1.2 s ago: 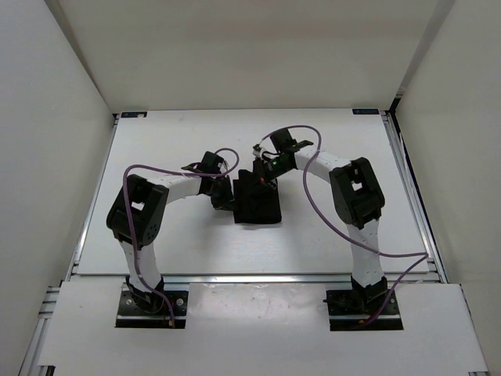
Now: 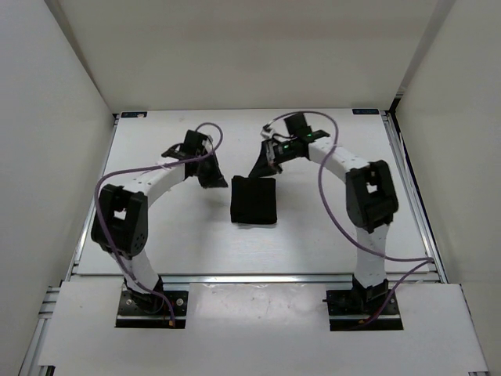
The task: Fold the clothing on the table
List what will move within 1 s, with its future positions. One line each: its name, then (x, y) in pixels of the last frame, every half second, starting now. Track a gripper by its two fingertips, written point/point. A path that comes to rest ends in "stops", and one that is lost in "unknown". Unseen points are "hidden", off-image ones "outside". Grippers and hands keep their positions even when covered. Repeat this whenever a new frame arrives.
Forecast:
robot's left gripper: (228, 186)/(228, 186) (244, 200)/(244, 200) (237, 214)/(237, 214)
robot's right gripper: (248, 177)/(248, 177) (272, 184)/(272, 184) (273, 168)/(273, 168)

